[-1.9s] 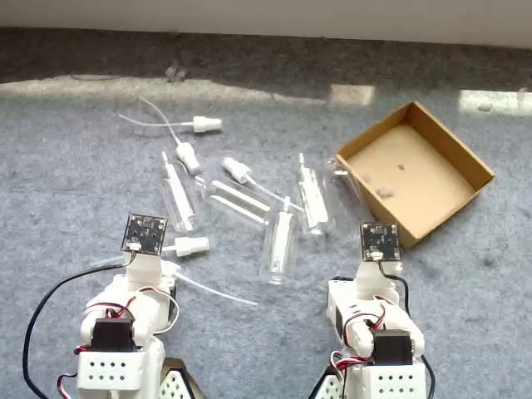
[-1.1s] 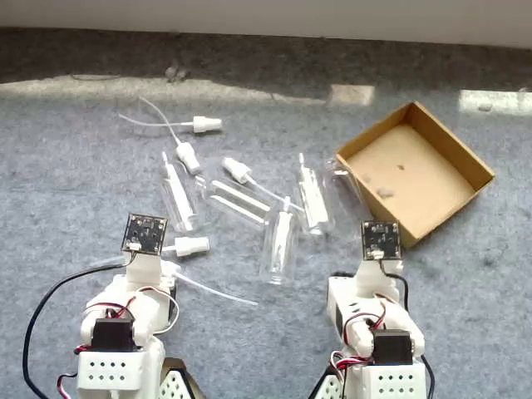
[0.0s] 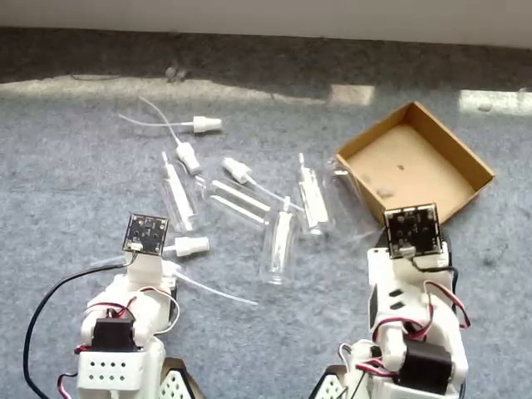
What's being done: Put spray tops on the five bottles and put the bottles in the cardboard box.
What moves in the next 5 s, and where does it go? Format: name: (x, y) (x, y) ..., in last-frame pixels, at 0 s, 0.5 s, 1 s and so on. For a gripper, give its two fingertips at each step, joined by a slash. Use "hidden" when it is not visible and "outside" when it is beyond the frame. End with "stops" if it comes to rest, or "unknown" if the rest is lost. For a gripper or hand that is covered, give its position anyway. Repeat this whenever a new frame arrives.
cardboard box: (414, 172) (414, 172) (414, 172) (416, 172) (412, 177) (403, 184) stops
clear plastic bottle: (349, 204) (348, 204) (347, 204) (344, 204) (338, 207) (333, 211) (329, 211) (322, 212) stops
clear plastic bottle: (313, 198) (312, 198) (311, 197) (307, 196) (298, 198) (292, 203) (292, 203) (292, 203) (292, 203) (288, 203) (285, 204)
clear plastic bottle: (280, 244) (280, 244) (280, 244) (277, 245) (272, 249) (269, 253) (269, 253) (270, 253) (272, 253) (270, 254) (269, 256)
clear plastic bottle: (236, 203) (236, 203) (236, 203) (234, 201) (229, 201) (225, 202) stops
right gripper: (385, 233)/(441, 231) (361, 223)/(413, 216) (337, 213)/(385, 200) (323, 210)/(370, 195) (317, 216)/(365, 199) (312, 213)/(358, 195) (307, 200)/(349, 184) (294, 220)/(334, 200) (303, 219)/(344, 198) stops

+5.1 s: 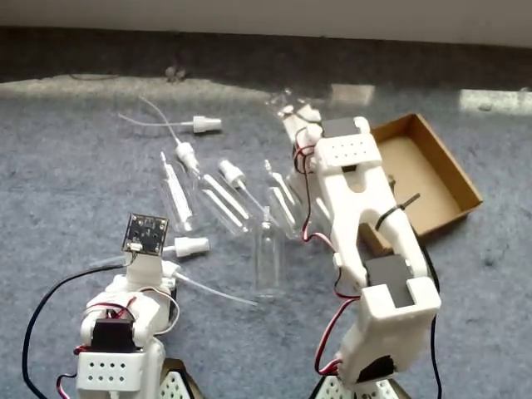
clear plastic bottle: (322, 213) (320, 210) (317, 208) (315, 203) (322, 187) (334, 162) (336, 170) (328, 213) (324, 217) (319, 220) (318, 222)
clear plastic bottle: (285, 204) (285, 204) (281, 205) (272, 210) (268, 212) stops
clear plastic bottle: (269, 256) (269, 256) (266, 259) (261, 266) stops
left gripper: (148, 272)/(158, 273) (148, 272)/(158, 273) (148, 272)/(158, 273) (148, 272)/(158, 273) (148, 272)/(158, 273) (147, 271)/(157, 273) (140, 263)/(149, 271) (135, 251)/(144, 268) (152, 242)/(157, 265) (170, 233)/(170, 263) (180, 233)/(178, 261)
right gripper: (301, 217)/(339, 198) (300, 216)/(336, 195) (296, 216)/(331, 192) (293, 211)/(328, 189) (299, 195)/(336, 174) (312, 171)/(351, 151) (316, 196)/(357, 178) (308, 219)/(347, 206) (303, 217)/(343, 207) (298, 215)/(339, 207) (296, 214)/(338, 207)

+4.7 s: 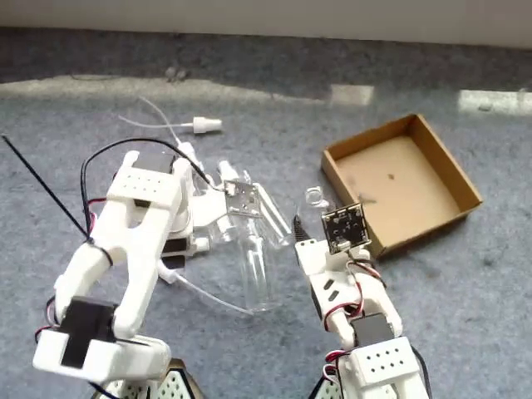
clear plastic bottle: (318, 222) (318, 222) (318, 221) (318, 221) (313, 218) (298, 219) (281, 222) stops
white spray top with tube: (178, 248) (178, 248) (179, 248) (177, 246) hidden hidden (231, 84) (259, 76) (259, 79) (259, 87) (269, 120)
left gripper: (177, 229)/(175, 262) (182, 235)/(180, 260) (187, 240)/(185, 259) (187, 239)/(186, 255) (192, 199)/(199, 212) (204, 128)/(223, 135) (219, 66)/(248, 66) (240, 56)/(275, 54) (241, 59)/(276, 60) (243, 68)/(276, 71) (256, 104)/(286, 110)
right gripper: (296, 214)/(338, 207) (296, 214)/(338, 207) (295, 213)/(338, 206) (295, 213)/(338, 206) (289, 209)/(331, 201) (273, 208)/(314, 198) (256, 211)/(297, 198) stops

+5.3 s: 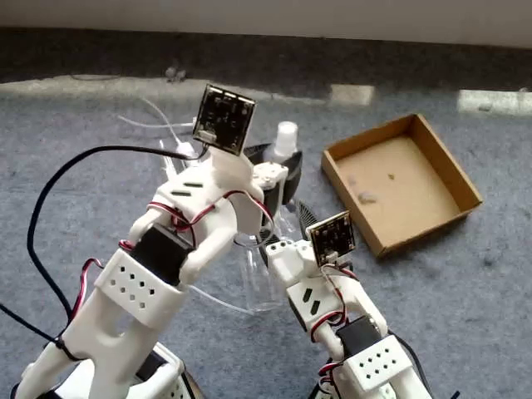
clear plastic bottle: (281, 221) (280, 221) (280, 222) (283, 218) (289, 210) (295, 202) (289, 192) (262, 177) (238, 180) (231, 186) (240, 182)
white spray top with tube: (283, 156) (278, 178) (275, 189) (278, 184) (284, 173) (291, 163) (285, 149) (259, 130) (232, 132) (224, 137) (231, 134)
left gripper: (273, 144)/(301, 151) (268, 166)/(296, 174) (262, 178)/(290, 187) (258, 182)/(283, 192) (248, 196)/(267, 203) (237, 209)/(251, 215) (233, 221)/(244, 226) (239, 228)/(249, 235) (224, 222)/(237, 228) (205, 207)/(221, 211) (220, 215)/(234, 221)
right gripper: (256, 209)/(298, 200) (256, 210)/(297, 200) (256, 212)/(296, 199) (259, 209)/(300, 193) (264, 198)/(307, 185) (269, 188)/(315, 176) (261, 176)/(308, 166) (232, 164)/(280, 154) (205, 169)/(254, 157) (196, 174)/(247, 162) (206, 172)/(257, 158)

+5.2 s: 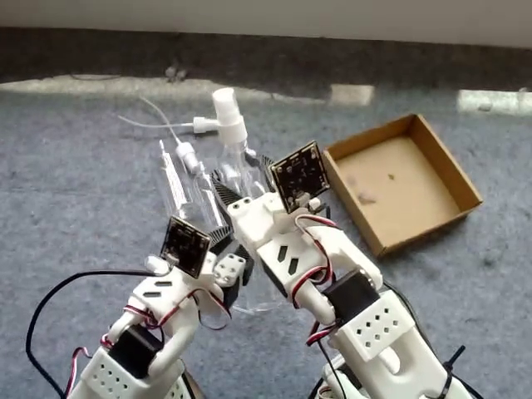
clear plastic bottle: (245, 180) (246, 180) (247, 179) (275, 168) (281, 167) (264, 185) (260, 196) (262, 201) (264, 205) (278, 195) (267, 198)
white spray top with tube: (234, 133) (235, 132) (236, 131) (267, 119) (272, 118) (253, 139) (249, 154) (253, 160) (256, 166) (273, 155) (262, 160)
left gripper: (234, 224)/(246, 232) (225, 212)/(238, 219) (216, 200)/(229, 206) (212, 193)/(225, 197) (247, 223)/(260, 232) (268, 242)/(281, 255) (256, 229)/(270, 239) (238, 209)/(252, 216) (221, 189)/(235, 192) (229, 200)/(244, 203) (243, 224)/(258, 230)
right gripper: (213, 170)/(262, 155) (214, 169)/(263, 154) (215, 168)/(265, 153) (246, 153)/(295, 142) (252, 147)/(300, 137) (235, 166)/(280, 152) (231, 178)/(275, 162) (232, 180)/(276, 163) (232, 182)/(277, 164) (247, 167)/(291, 151) (234, 172)/(280, 156)

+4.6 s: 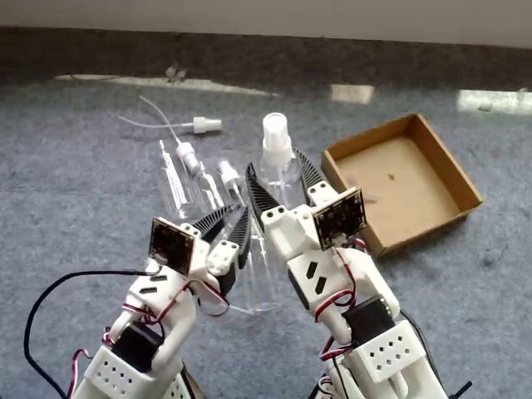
clear plastic bottle: (281, 192) (263, 200) (258, 207) (256, 213) (292, 204) (354, 186) (402, 158) (410, 138) (407, 133) (406, 129) (412, 129)
white spray top with tube: (278, 152) (259, 162) (255, 171) (254, 177) (294, 167) (363, 149) (419, 118) (428, 99) (423, 98) (421, 96) (428, 98)
left gripper: (232, 204)/(247, 207) (246, 229)/(261, 236) (240, 224)/(255, 230) (217, 192)/(230, 196) (207, 179)/(218, 182) (208, 181)/(218, 183) (208, 182)/(219, 185) stops
right gripper: (250, 163)/(295, 148) (229, 174)/(276, 157) (223, 182)/(270, 165) (223, 190)/(269, 173) (263, 180)/(308, 169) (330, 158)/(377, 158) (382, 131)/(428, 138) (394, 115)/(434, 123) (394, 111)/(431, 120) (393, 109)/(430, 117) (397, 109)/(435, 119)

